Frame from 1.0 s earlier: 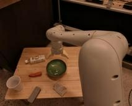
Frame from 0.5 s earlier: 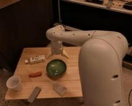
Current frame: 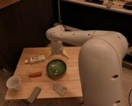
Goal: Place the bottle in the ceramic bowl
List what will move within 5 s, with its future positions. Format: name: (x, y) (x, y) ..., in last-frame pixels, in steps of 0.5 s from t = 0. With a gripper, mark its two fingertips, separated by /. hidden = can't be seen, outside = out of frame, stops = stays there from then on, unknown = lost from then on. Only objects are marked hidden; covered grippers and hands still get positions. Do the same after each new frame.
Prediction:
robot's right gripper: (65, 59)/(48, 60) (65, 59)/(48, 60) (65, 59)/(48, 60) (65, 56)/(48, 61) (64, 54)/(48, 61) (63, 53)/(48, 62) (62, 53)/(48, 63) (62, 53)/(49, 63) (61, 53)/(49, 64) (60, 52)/(49, 63) (59, 49)/(51, 60)

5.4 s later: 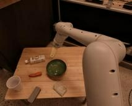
robot's right gripper: (56, 47)/(52, 59) (54, 46)/(51, 58) (52, 49)/(48, 60) (46, 51)/(44, 61) (42, 53)/(42, 62) (43, 53)/(42, 62) (43, 53)/(42, 62) (42, 55)/(41, 61) (42, 57)/(42, 59) stops

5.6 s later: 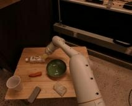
clear plastic bottle with white label: (36, 59) (36, 59) (35, 58) (35, 58) (35, 58) (35, 58) (35, 57) (35, 56) (36, 54) (37, 53) (39, 53)
robot's right gripper: (43, 55)/(42, 61) (43, 54)/(41, 62) (41, 53)/(40, 62) (40, 53)/(40, 62) (40, 52)/(40, 62) (41, 54)/(41, 61) (41, 56)/(41, 58) (41, 56)/(41, 56) (43, 54)/(43, 55) (44, 53)/(44, 54) (46, 52)/(46, 56)

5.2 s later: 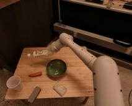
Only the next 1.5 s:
clear plastic bottle with white label: (39, 53) (43, 54) (45, 55) (46, 57)
robot's right gripper: (47, 52)/(47, 56) (50, 54)/(50, 56) (51, 57)/(51, 58) (53, 57)/(53, 59)

